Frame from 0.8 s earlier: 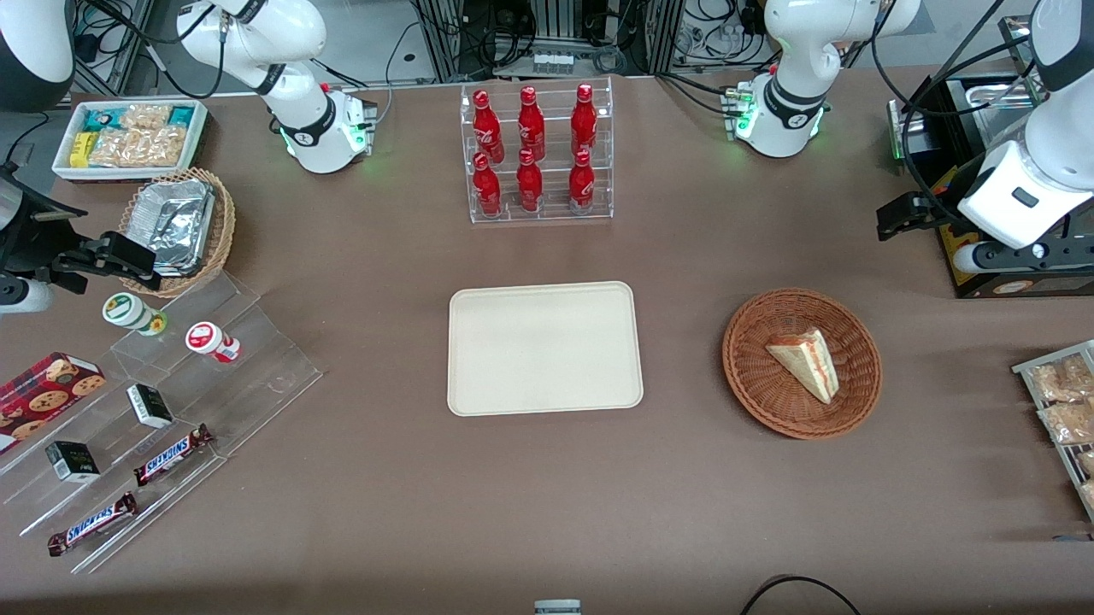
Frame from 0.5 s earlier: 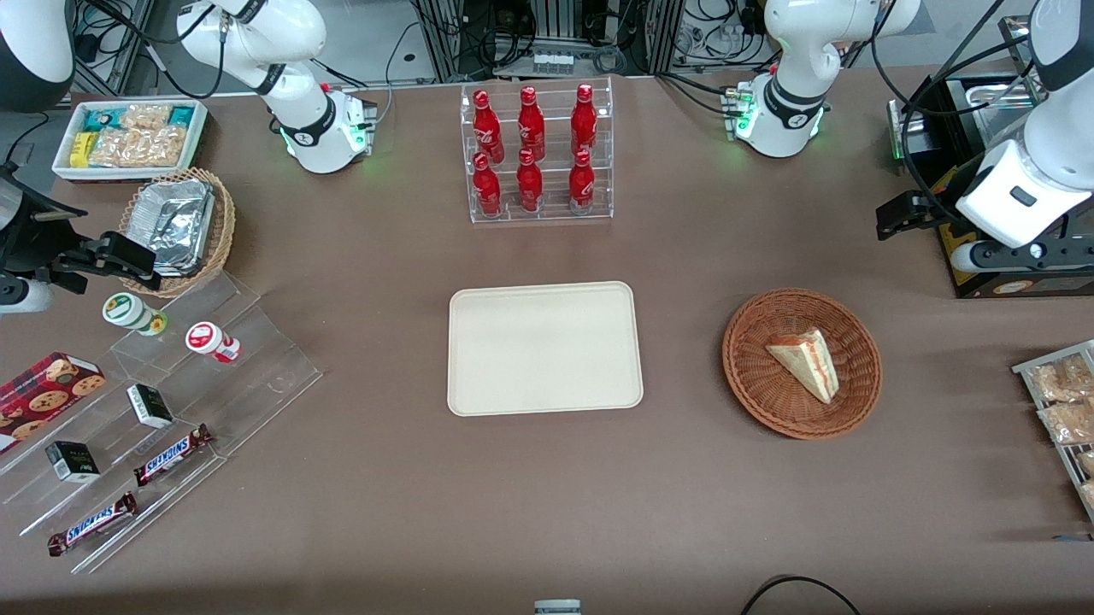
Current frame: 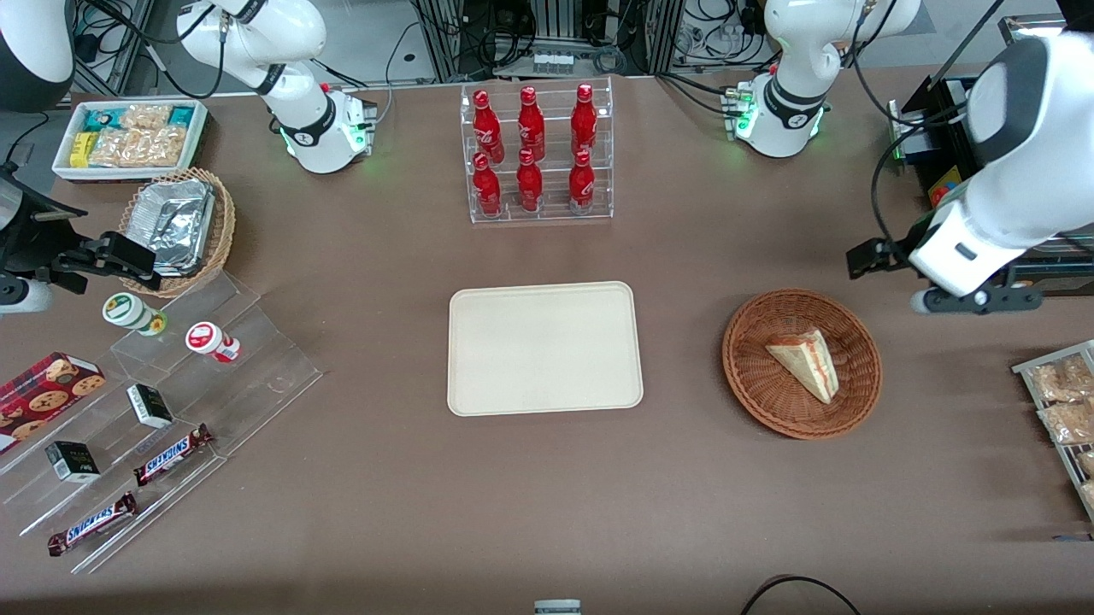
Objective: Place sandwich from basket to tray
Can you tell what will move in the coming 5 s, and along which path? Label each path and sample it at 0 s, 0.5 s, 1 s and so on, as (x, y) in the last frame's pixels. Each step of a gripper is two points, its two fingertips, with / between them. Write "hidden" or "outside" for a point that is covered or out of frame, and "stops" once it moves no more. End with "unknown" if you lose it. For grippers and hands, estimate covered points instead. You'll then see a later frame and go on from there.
triangular sandwich: (807, 364) (807, 364) (807, 364) (807, 364) (807, 364) (807, 364) (807, 364) (807, 364) (806, 362) (781, 357) (701, 352)
gripper: (856, 272)/(920, 269) (828, 299)/(885, 298) (815, 316)/(868, 313) (807, 333)/(853, 315) (804, 348)/(841, 320) (799, 357)/(835, 329) (795, 362)/(829, 335) (801, 354)/(816, 342) (812, 348)/(819, 342) (790, 341)/(798, 337) (696, 332)/(704, 330)

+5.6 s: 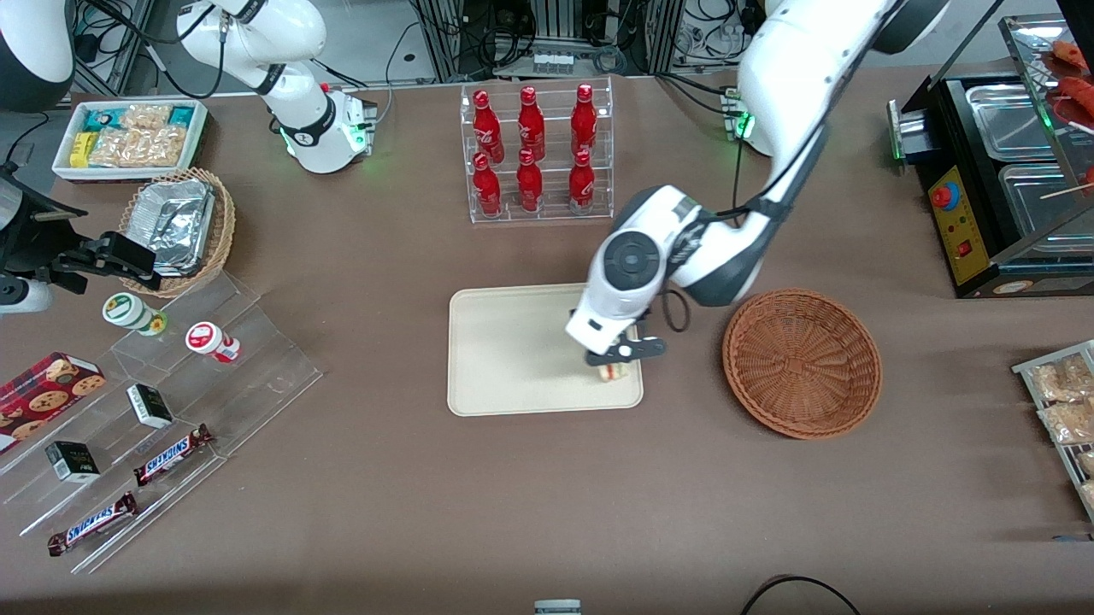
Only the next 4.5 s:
triangular sandwich: (609, 345) (571, 339) (562, 344) stops
gripper: (601, 320)/(610, 319) (563, 314)/(570, 313) (558, 322)/(566, 321) (552, 326)/(570, 322) (532, 333)/(578, 323) (564, 337)/(616, 329) (642, 350)/(697, 343) (718, 349)/(777, 346) (801, 310)/(865, 312) (867, 260)/(936, 265)

